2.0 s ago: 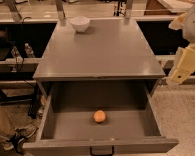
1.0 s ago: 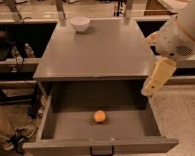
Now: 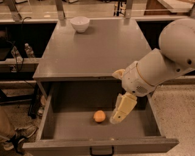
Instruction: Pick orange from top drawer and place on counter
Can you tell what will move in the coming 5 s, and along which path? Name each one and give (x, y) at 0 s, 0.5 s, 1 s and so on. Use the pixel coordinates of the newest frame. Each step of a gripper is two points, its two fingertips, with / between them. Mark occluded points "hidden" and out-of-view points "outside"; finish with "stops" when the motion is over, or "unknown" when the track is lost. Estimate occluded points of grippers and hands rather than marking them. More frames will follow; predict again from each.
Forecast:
robot gripper: (112, 122)/(113, 75) (113, 123)/(114, 77) (113, 127)/(116, 85) (112, 128)/(116, 90) (107, 126)/(113, 90) (104, 127)/(109, 92) (101, 129)/(104, 94) (99, 130)/(102, 96) (97, 132)/(100, 97) (95, 127)/(97, 105) (95, 123)/(96, 110)

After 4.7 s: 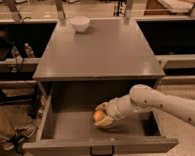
orange: (100, 116) (101, 116) (101, 115) (104, 110) (106, 108) (107, 104) (107, 95) (107, 82) (105, 72) (103, 65) (97, 57)
robot gripper: (95, 124)/(96, 109) (95, 122)/(96, 110) (96, 120)/(97, 109) (98, 116)/(99, 104) (100, 113)/(101, 102) (101, 109)/(101, 98) (101, 100)/(102, 88) (100, 87)/(101, 75) (98, 77)/(100, 65) (95, 70)/(98, 59) (90, 61)/(93, 51)

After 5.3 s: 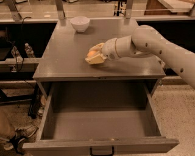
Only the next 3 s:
robot gripper: (86, 59)/(90, 51) (85, 58)/(89, 49) (84, 57)/(88, 49) (84, 57)/(88, 49) (84, 57)/(89, 48) (85, 62)/(96, 40) (88, 59)/(102, 32)

